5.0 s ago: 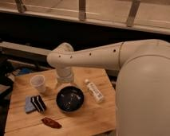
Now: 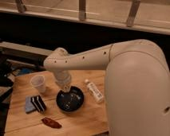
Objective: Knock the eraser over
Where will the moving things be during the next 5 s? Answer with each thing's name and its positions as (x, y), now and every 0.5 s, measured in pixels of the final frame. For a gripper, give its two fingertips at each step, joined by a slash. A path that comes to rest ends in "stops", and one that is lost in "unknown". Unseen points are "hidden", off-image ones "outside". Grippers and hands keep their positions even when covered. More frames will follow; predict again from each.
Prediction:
robot's right gripper: (66, 91)/(68, 90) (66, 92)/(68, 92) (65, 95)/(68, 94) (65, 97)/(67, 96) (63, 99)/(65, 98) (61, 101)/(64, 99) (50, 97)/(65, 90) (40, 93)/(60, 85) (46, 92)/(54, 88) (50, 91)/(51, 91) (50, 93)/(52, 92)

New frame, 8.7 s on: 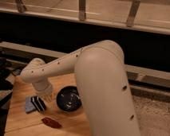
black and white striped eraser: (39, 104) (37, 104) (36, 104) (36, 105) (36, 105) (36, 105) (37, 104) (38, 103) (41, 103) (44, 104) (44, 104)
robot's right gripper: (47, 103)/(53, 100) (41, 104)/(58, 95) (37, 105)/(55, 95) (42, 105)/(49, 101) (42, 105)/(44, 104) (43, 101)/(45, 100) (45, 98)/(46, 98) (45, 98)/(46, 97) (45, 97)/(47, 96) stops

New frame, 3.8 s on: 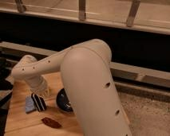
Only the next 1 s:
black and white striped eraser: (39, 102) (44, 104) (44, 104)

